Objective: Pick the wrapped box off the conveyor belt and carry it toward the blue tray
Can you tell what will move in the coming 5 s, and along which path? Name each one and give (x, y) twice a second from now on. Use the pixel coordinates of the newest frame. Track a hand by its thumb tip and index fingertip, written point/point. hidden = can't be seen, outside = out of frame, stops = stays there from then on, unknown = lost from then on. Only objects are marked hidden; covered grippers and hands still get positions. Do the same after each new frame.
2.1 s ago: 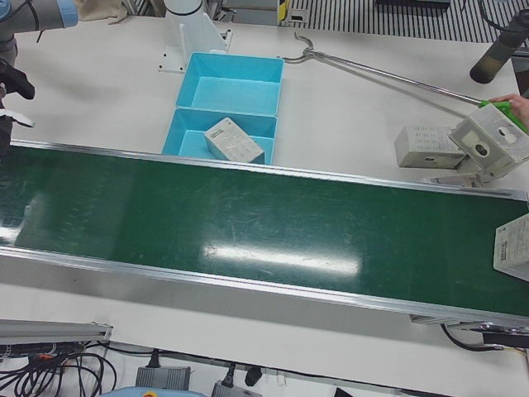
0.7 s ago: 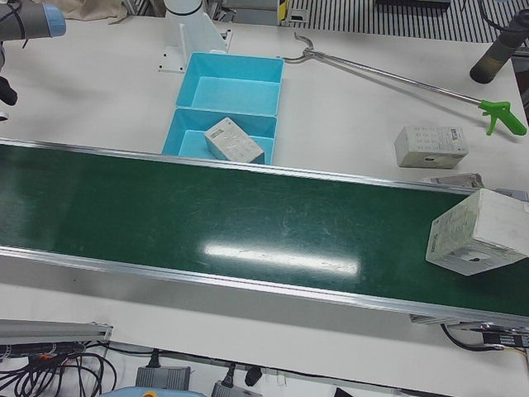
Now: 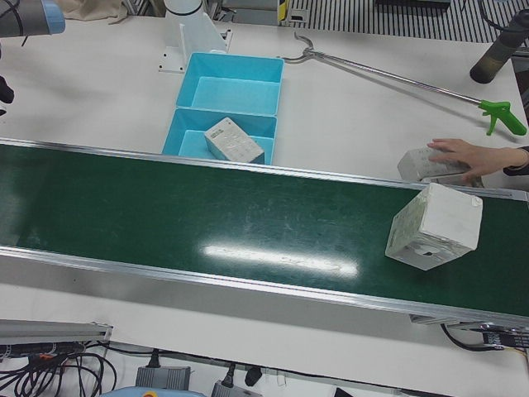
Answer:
large plastic-wrapped white box: (435, 227) (418, 224) (381, 220) (350, 216) (319, 212) (291, 209) (264, 206) (234, 203) (203, 199) (179, 196) (156, 194)
black and white robot hand: (10, 100)/(5, 112) (11, 101)/(7, 114) (14, 102)/(11, 116) (15, 102)/(12, 117) (16, 103)/(13, 117) (17, 104)/(13, 117) (16, 104)/(13, 118) (17, 104)/(14, 120) (17, 104)/(15, 123) (15, 106)/(13, 126) (12, 110)/(11, 130)
human hand: (462, 179)/(429, 158) (432, 179)/(427, 161) (499, 184)/(480, 175) (449, 176)/(452, 171) (438, 175)/(446, 170) stops

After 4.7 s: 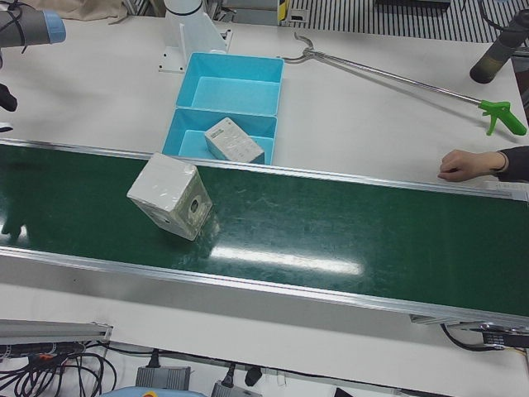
large plastic-wrapped white box: (170, 195) (145, 192) (119, 190) (92, 187) (64, 184) (42, 181) (32, 179) (25, 173) (38, 133) (51, 92) (87, 62)
black and white robot hand: (13, 108)/(12, 128) (12, 112)/(11, 132) (10, 116)/(9, 136) (19, 119)/(19, 138) (28, 120)/(31, 138) (27, 119)/(29, 137) (30, 120)/(23, 143) (33, 116)/(20, 147) (35, 81)/(39, 131) (38, 47)/(58, 115) (70, 22)/(96, 99)
human hand: (438, 175)/(446, 170) (438, 175)/(446, 170) (438, 175)/(446, 170) (438, 175)/(446, 170) (448, 167)/(456, 163) (485, 136)/(493, 139) outside outside outside outside outside

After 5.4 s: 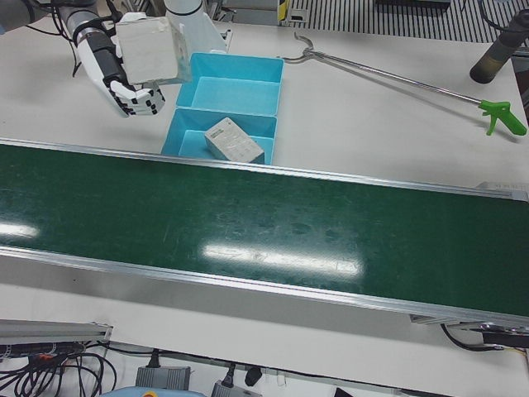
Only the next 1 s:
large plastic-wrapped white box: (153, 51) (175, 54) (197, 57)
black and white robot hand: (142, 17)/(157, 88) (159, 21)/(176, 91) (175, 26)/(196, 95)

